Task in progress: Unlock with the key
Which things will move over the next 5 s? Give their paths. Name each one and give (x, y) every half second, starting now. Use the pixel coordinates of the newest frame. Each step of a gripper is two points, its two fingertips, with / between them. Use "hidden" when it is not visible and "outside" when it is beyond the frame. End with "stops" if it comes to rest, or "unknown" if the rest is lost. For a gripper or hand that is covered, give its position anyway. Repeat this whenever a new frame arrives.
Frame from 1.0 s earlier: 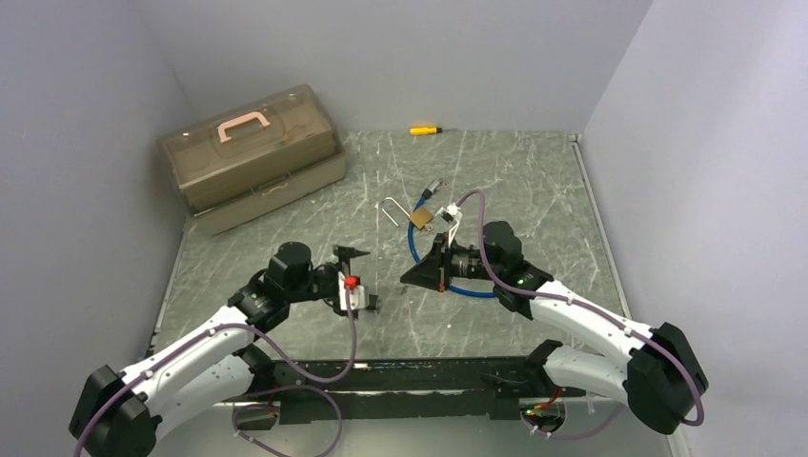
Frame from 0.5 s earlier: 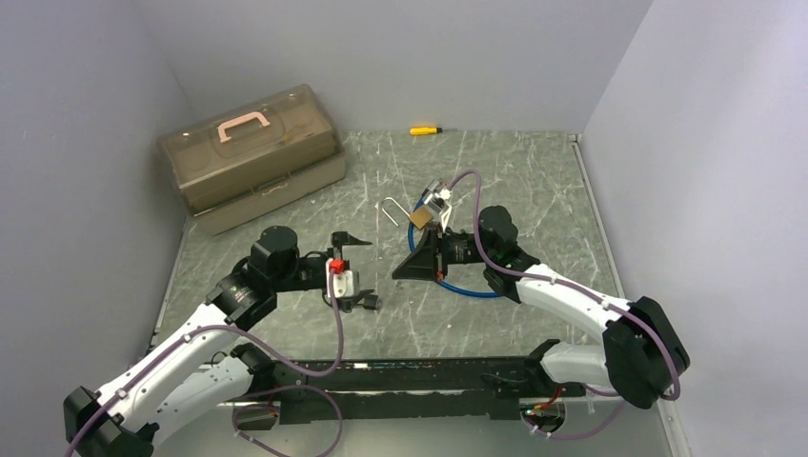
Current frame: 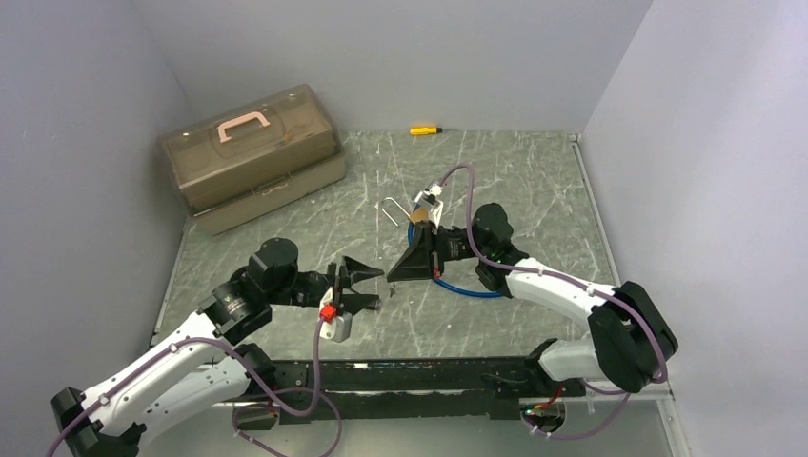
small silver keys: (390, 288) (385, 290) (381, 292) hidden hidden hidden hidden (351, 335) stops
robot's left gripper: (382, 273)/(378, 296) (382, 273)/(379, 292) (379, 284)/(379, 284) (372, 284)/(371, 290) (352, 332)/(347, 342) (360, 322)/(352, 337) (371, 283)/(365, 320) (326, 218)/(347, 246) (278, 229)/(309, 246) (271, 228)/(303, 238) (267, 224)/(301, 234)
robot's right gripper: (387, 277)/(386, 277) (378, 284)/(378, 283) (378, 288)/(378, 288) (380, 284)/(383, 278) (413, 280)/(422, 273) (418, 273)/(427, 266) (419, 269)/(445, 255) (446, 242)/(481, 237) (502, 222)/(538, 234) (536, 225)/(569, 241) (523, 226)/(558, 236)

